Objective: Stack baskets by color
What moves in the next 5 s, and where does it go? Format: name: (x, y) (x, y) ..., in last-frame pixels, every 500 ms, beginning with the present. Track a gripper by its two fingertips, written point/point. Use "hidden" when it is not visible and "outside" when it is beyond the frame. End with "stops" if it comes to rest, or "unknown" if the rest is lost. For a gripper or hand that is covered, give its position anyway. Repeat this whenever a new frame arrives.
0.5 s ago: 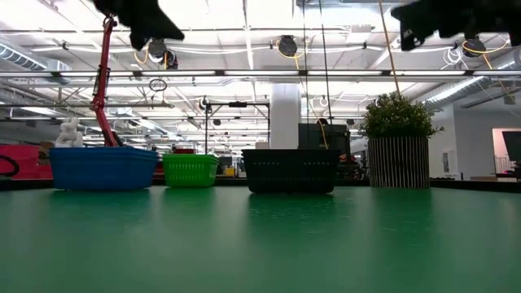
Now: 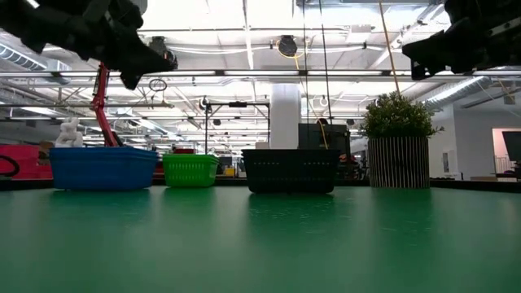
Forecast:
robot's left gripper: (174, 64)/(174, 63) (159, 64)/(159, 64) (158, 64)/(158, 64) (149, 72)/(149, 72) (134, 90)/(134, 90) (134, 92)/(134, 92) (129, 70)/(129, 70) (123, 69)/(123, 69) stops
robot's right gripper: (404, 54)/(404, 54) (397, 63)/(397, 63) (404, 66)/(404, 66) (403, 87)/(403, 87) (400, 82)/(400, 82) stops

